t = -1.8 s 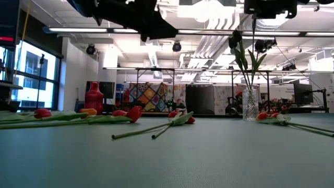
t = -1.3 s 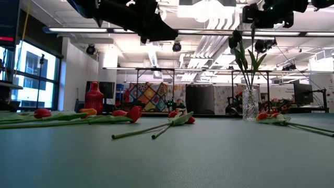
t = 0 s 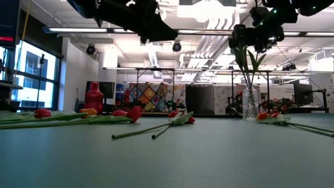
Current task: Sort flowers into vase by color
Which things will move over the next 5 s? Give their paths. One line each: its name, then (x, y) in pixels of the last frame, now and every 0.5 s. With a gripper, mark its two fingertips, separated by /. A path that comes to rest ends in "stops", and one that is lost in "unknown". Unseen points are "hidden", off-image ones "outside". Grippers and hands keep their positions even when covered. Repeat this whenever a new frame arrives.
orange-red tulip: (286, 123) (286, 123) (286, 123) (286, 123) (286, 123) (286, 123) (286, 124) (285, 122) (280, 113) (272, 69) (280, 21)
robot's left gripper: (175, 37)/(177, 35) (174, 41)/(176, 38) (133, 83)/(134, 83) (102, 107)/(104, 107) (138, 91)/(141, 89) (138, 93)/(139, 93) (133, 99)/(134, 100) (133, 99)/(134, 100) (130, 101)/(132, 102) (131, 101)/(133, 101) (163, 57)/(164, 54)
robot's right gripper: (242, 45)/(247, 45) (249, 23)/(254, 25) (237, 10)/(239, 15) (231, 29)/(233, 34) (263, 74)/(269, 76) (269, 96)/(276, 95) (266, 111)/(271, 110) (267, 123)/(272, 121) (267, 120)/(267, 120) (254, 70)/(254, 70) (254, 4)/(254, 4)

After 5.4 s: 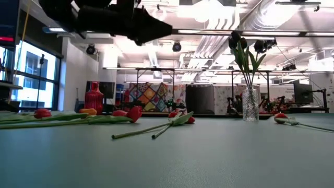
robot's left gripper: (171, 33)/(172, 29) (170, 37)/(171, 33) (170, 37)/(172, 33) (170, 39)/(171, 34) (170, 40)/(171, 35) (170, 40)/(171, 35) (170, 39)/(171, 34) (170, 41)/(171, 37) (169, 44)/(170, 41) (169, 46)/(170, 42) (171, 55)/(172, 52)
robot's right gripper: outside outside outside outside outside outside outside outside outside outside (260, 41)/(268, 43)

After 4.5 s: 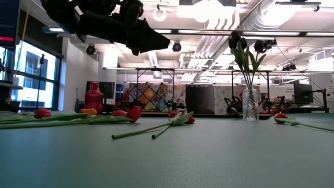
red tulip: (299, 124) (299, 124) (299, 124) (299, 124) (296, 123) (281, 102) (269, 36) (304, 13) hidden hidden hidden
robot's left gripper: (169, 46)/(170, 42) (171, 55)/(172, 52) (172, 58)/(173, 56) (171, 60)/(173, 58) (171, 60)/(173, 58) (171, 60)/(173, 58) (171, 62)/(172, 60) (171, 62)/(172, 59) (171, 62)/(172, 58) (172, 57)/(174, 53) (173, 56)/(175, 51)
robot's right gripper: outside (260, 41)/(268, 43) (272, 90)/(281, 90) (296, 123)/(306, 123) (294, 126)/(301, 126) (278, 111)/(279, 111) (248, 25)/(248, 25) outside outside outside outside

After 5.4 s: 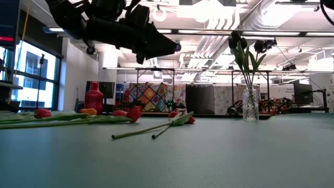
red tulip: hidden hidden hidden hidden hidden hidden hidden (293, 13) (296, 22) hidden hidden

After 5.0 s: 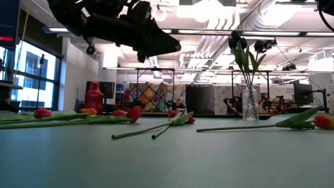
orange-red tulip: (286, 124) (286, 124) (286, 124) (286, 124) (286, 124) (286, 124) (286, 124) (286, 124) (286, 124) (282, 124) (282, 78)
robot's left gripper: (177, 49)/(179, 44) (177, 49)/(179, 44) (177, 49)/(179, 44) (177, 49)/(179, 44) (177, 46)/(179, 42) (181, 45)/(183, 39) (218, 50)/(223, 42) (263, 88)/(273, 84) (256, 126)/(264, 125) (250, 136)/(250, 136) (251, 80)/(251, 80)

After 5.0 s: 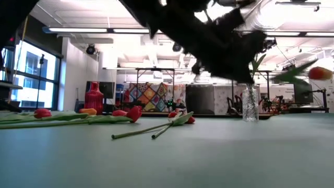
orange-red tulip: (282, 78) (213, 16) hidden (198, 6) (198, 6) hidden hidden hidden hidden hidden hidden
robot's left gripper: (251, 80)/(251, 80) outside outside outside outside outside (224, 17)/(230, 12) (225, 20)/(232, 15) (226, 20)/(233, 15) (226, 20)/(232, 14) (225, 25)/(232, 18)

